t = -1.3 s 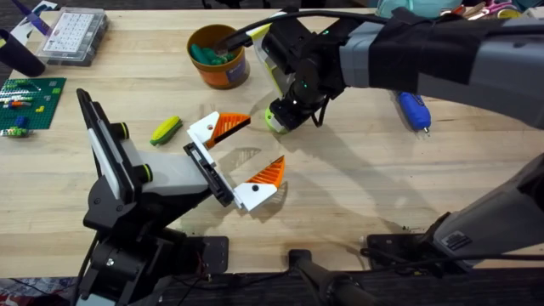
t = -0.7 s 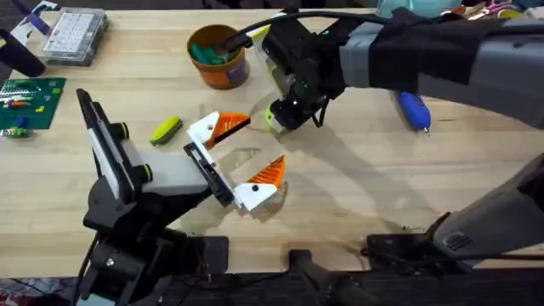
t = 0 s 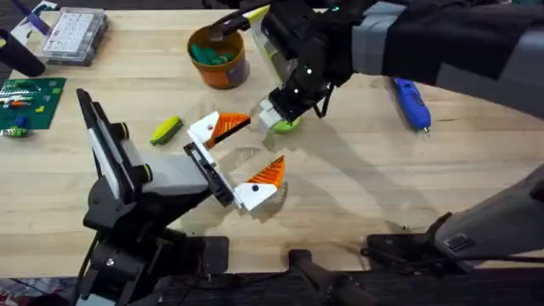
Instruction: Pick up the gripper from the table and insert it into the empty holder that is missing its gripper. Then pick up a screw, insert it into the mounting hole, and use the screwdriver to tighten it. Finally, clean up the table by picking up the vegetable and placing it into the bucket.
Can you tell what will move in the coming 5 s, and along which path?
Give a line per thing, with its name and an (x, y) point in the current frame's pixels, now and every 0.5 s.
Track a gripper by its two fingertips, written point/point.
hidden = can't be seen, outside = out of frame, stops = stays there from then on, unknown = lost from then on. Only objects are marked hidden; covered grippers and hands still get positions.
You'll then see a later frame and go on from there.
robot's right gripper: (269, 126)/(297, 104) (265, 110)/(283, 95) (265, 107)/(279, 95) (265, 112)/(277, 101) (265, 111)/(276, 101) (265, 114)/(277, 105) (264, 114)/(275, 105) (270, 109)/(270, 109) (269, 109)/(269, 109) (268, 112)/(273, 107) (264, 120)/(270, 115)

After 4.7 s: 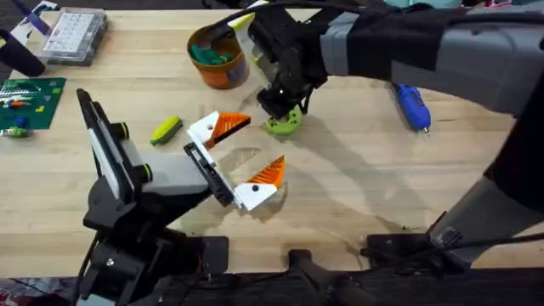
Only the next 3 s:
robot's right gripper: (269, 114)/(275, 109) (264, 122)/(270, 117) (266, 122)/(272, 117) (268, 121)/(271, 118) (270, 120)/(270, 120) (268, 105)/(268, 105) (266, 73)/(266, 73)

